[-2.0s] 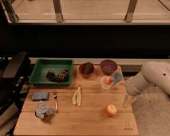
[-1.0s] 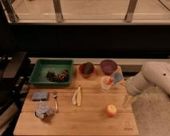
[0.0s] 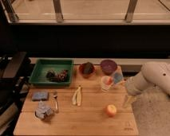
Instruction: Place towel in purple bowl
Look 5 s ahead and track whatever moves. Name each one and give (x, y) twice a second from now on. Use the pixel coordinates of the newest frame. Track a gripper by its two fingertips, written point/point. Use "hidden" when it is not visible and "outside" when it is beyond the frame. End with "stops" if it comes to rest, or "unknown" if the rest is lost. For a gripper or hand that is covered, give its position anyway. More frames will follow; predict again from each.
robot's right gripper: (124, 107)/(117, 86) (121, 107)/(115, 87) (111, 111)/(105, 92) (99, 113)/(93, 93) (90, 116)/(83, 95) (89, 116)/(83, 95) (78, 121)/(72, 102) (72, 123)/(65, 103) (64, 125)/(56, 105) (60, 124)/(53, 105) (54, 125)/(46, 105)

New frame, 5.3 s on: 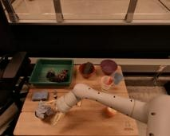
blue-grey towel: (44, 111) (44, 111) (44, 111) (44, 111) (43, 111) (43, 110) (44, 109) (52, 106) (60, 101) (70, 100) (74, 101)
robot's right gripper: (54, 125)/(46, 105) (53, 124)/(45, 105) (47, 123)/(38, 104) (47, 122)/(38, 103) (42, 119)/(38, 109) (40, 116)/(39, 114) (41, 112)/(40, 111) (48, 107)/(48, 105) (52, 101)/(52, 99) (69, 95)/(69, 93) (72, 96)/(72, 94)

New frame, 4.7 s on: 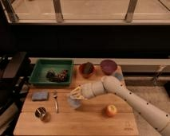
blue-grey towel: (74, 101) (74, 101) (76, 101) (91, 91) (99, 84) (102, 81) (103, 81) (104, 80) (108, 80) (113, 74) (113, 70)
banana peel: (77, 97) (77, 97) hidden (84, 94) stops
white paper cup: (107, 83) (107, 83) (107, 83) (107, 83) (107, 83) (107, 83) (107, 83) (107, 83) (109, 84) (114, 85) (119, 87)
small red stick: hidden hidden hidden hidden (109, 81) (110, 81) (110, 81) (111, 81) (113, 81) (123, 85) (131, 92)
robot's right gripper: (72, 96)/(72, 94) (72, 96)/(72, 94) (75, 94)/(75, 92) (90, 85)/(91, 83) (99, 75)/(99, 74) (99, 75)/(99, 74) (99, 74)/(100, 72) (106, 73)/(106, 71) (111, 71)/(111, 70) (112, 65)/(113, 64) (112, 61)/(113, 60)

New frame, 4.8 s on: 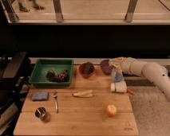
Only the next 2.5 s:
blue-grey towel: (114, 71) (112, 67) (111, 64) (111, 63) (110, 63) (110, 66)
robot's right gripper: (113, 62)/(114, 61) (110, 59)/(111, 58) (110, 55)/(111, 54) (108, 57)/(113, 50) (107, 59)/(114, 48) (106, 58)/(114, 48)

